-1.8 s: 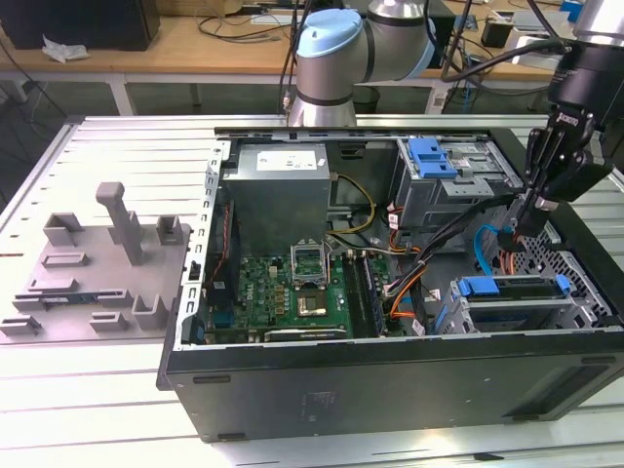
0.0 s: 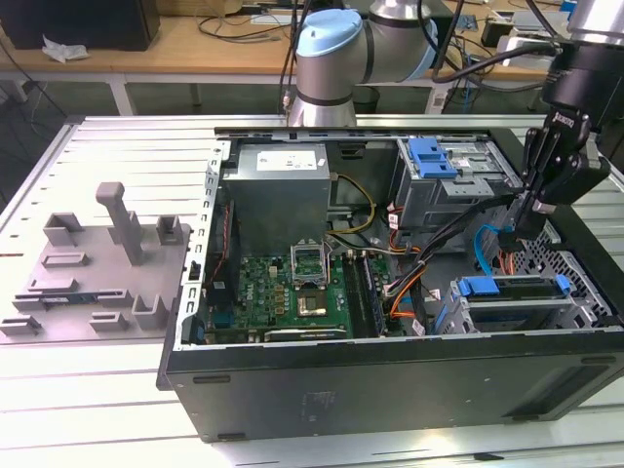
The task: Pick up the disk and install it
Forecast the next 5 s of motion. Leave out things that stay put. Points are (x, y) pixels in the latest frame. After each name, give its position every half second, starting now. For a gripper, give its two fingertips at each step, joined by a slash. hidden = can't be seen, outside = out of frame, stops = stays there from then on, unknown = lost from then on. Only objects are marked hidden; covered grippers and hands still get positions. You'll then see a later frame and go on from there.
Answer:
black power connector with orange wires: (512, 242) (512, 243) (512, 243) (512, 243) (513, 243) (518, 246) (527, 249) (527, 250) (528, 251) (529, 254) (530, 256)
gripper: (528, 226)/(530, 229) (529, 230)/(531, 233) (528, 230)/(530, 233) (528, 230)/(529, 233) (528, 233)/(530, 236) (536, 241)/(538, 245) (535, 242)/(537, 247) (535, 243)/(537, 248) (535, 245)/(537, 250) (536, 248)/(538, 252) (538, 251)/(540, 255)

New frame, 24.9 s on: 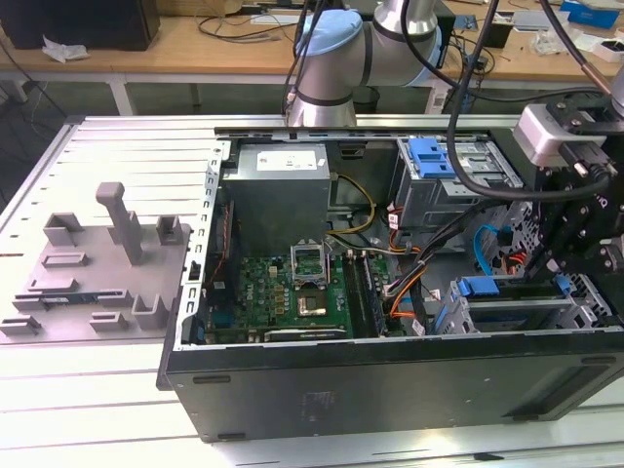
gripper: (538, 270)/(541, 275) (538, 270)/(541, 276) (537, 271)/(540, 277) (536, 273)/(539, 278) (536, 273)/(539, 278) (536, 273)/(538, 279) (536, 273)/(538, 279) (536, 273)/(538, 279) (535, 273)/(537, 279) (534, 264)/(543, 280) (540, 253)/(550, 269)

